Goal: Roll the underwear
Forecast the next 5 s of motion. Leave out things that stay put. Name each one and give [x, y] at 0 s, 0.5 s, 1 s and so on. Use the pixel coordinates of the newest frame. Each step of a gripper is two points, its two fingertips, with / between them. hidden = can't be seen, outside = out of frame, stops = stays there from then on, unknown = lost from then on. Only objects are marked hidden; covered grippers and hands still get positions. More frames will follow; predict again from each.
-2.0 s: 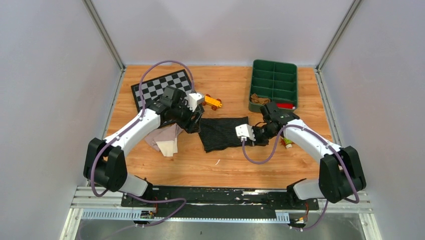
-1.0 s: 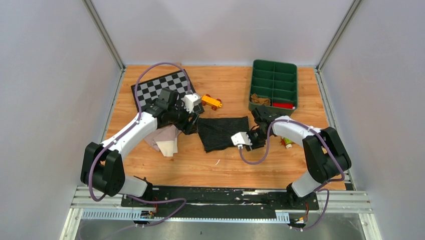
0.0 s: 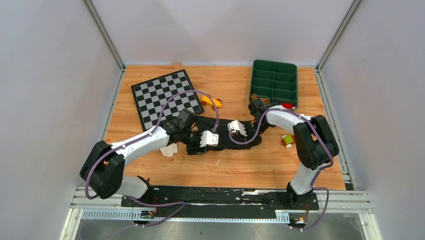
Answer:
robot's left gripper: [204, 143]/[203, 154] [206, 144]/[204, 154] [209, 147]/[207, 156] [210, 146]/[208, 155] [211, 144]/[208, 153] [208, 146]/[205, 154] [206, 149]/[206, 149] [208, 138]/[208, 138] [210, 134]/[210, 134] [215, 121]/[215, 121] [215, 122]/[215, 122]
robot's right gripper: [247, 148]/[246, 148] [247, 148]/[247, 147] [246, 148]/[246, 148] [246, 148]/[246, 148] [246, 148]/[246, 148] [246, 148]/[246, 148] [246, 148]/[246, 148] [250, 152]/[250, 151] [252, 146]/[252, 146] [255, 137]/[255, 136] [255, 135]/[255, 135]

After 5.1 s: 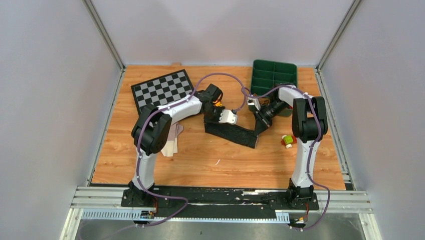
robot's left gripper: [215, 121]/[215, 121] [215, 121]/[215, 121] [217, 112]/[217, 120] [236, 129]/[236, 136] [236, 129]/[237, 136] [236, 129]/[236, 136] [231, 123]/[233, 129] [227, 120]/[230, 126] [228, 121]/[230, 127] [227, 122]/[229, 128] [230, 129]/[232, 136]
robot's right gripper: [255, 135]/[255, 135] [254, 133]/[255, 133] [254, 133]/[254, 133] [254, 133]/[254, 132] [255, 128]/[259, 124] [258, 130]/[261, 126] [257, 134]/[259, 132] [256, 135]/[258, 133] [256, 135]/[257, 134] [256, 129]/[257, 128] [257, 131]/[258, 130]

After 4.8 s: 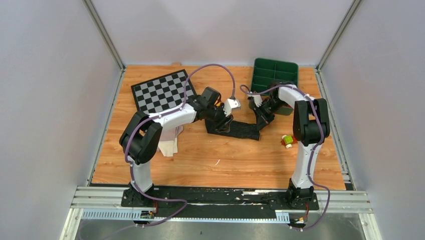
robot's left gripper: [228, 125]/[230, 131] [228, 129]/[229, 136] [195, 115]/[206, 130] [185, 130]/[196, 143] [193, 131]/[203, 141] [197, 123]/[208, 130] [198, 130]/[209, 136] [206, 126]/[216, 130] [211, 117]/[219, 122] [202, 110]/[212, 119] [230, 141]/[233, 155]
robot's right gripper: [257, 130]/[258, 130] [258, 129]/[262, 125] [254, 124]/[255, 115] [256, 133]/[257, 125] [255, 133]/[256, 128] [254, 135]/[258, 128] [254, 132]/[257, 126] [254, 143]/[256, 141] [243, 150]/[248, 150] [249, 142]/[256, 143] [268, 119]/[276, 117]

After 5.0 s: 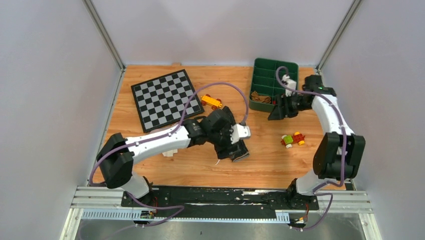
robot's left gripper: [230, 142]/[233, 156] [240, 150]/[244, 163] [239, 152]/[242, 163] [242, 155]/[242, 157] [238, 157]/[239, 158] [238, 159]/[238, 160] [238, 159]/[239, 160] [236, 156]/[238, 158] [203, 128]/[208, 132] [227, 136]/[226, 144] [234, 146]/[231, 153]
robot's right gripper: [269, 118]/[277, 117] [300, 103]/[315, 106] [296, 107]/[307, 110] [292, 113]/[301, 114] [266, 160]/[267, 149] [249, 164]/[246, 149] [242, 164]/[238, 152] [239, 158]/[239, 157] [239, 149]/[239, 148] stops

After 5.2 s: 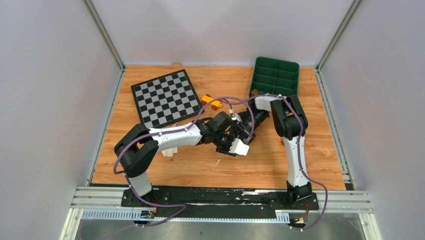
black underwear: [237, 133] [237, 134] [236, 134] [233, 135] [225, 138] [223, 138] stops
robot's left gripper: [236, 148]/[233, 154] [235, 148]/[232, 155] [235, 149]/[233, 152] [231, 151]/[231, 151] [218, 156]/[218, 156] stops
robot's right gripper: [239, 150]/[239, 150] [239, 150]/[239, 150] [239, 150]/[239, 150] [240, 142]/[242, 141] [251, 134]/[252, 133] [232, 136]/[232, 135] [234, 127]/[236, 126] [284, 80]/[296, 71] [241, 156]/[239, 146] [226, 160]/[223, 149] [224, 158]/[222, 154]

